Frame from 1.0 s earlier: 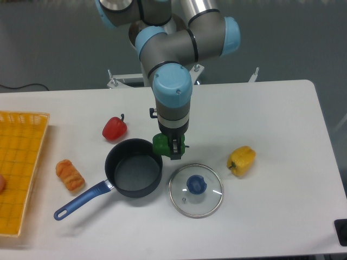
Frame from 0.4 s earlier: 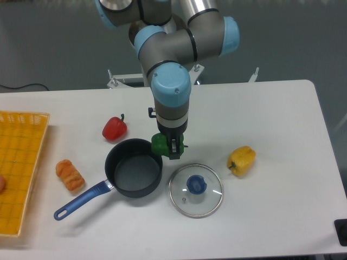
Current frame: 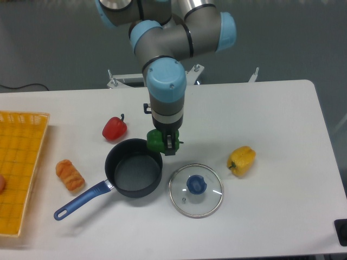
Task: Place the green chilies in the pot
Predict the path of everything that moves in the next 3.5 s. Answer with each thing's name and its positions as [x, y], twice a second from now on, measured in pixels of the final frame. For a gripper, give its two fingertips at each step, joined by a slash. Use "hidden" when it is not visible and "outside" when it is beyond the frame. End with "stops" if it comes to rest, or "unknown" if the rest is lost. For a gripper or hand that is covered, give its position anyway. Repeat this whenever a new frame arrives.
green bell pepper: [163, 140] [148, 140] [132, 139] [128, 146] [129, 156] [131, 162] [131, 169] [132, 174]
gripper: [171, 147]/[170, 133] [156, 147]/[155, 132] [139, 145]/[137, 130] [134, 151]/[131, 137] [136, 162]/[134, 148] [137, 168]/[135, 154] [140, 174]/[136, 146] [137, 174]/[131, 148]

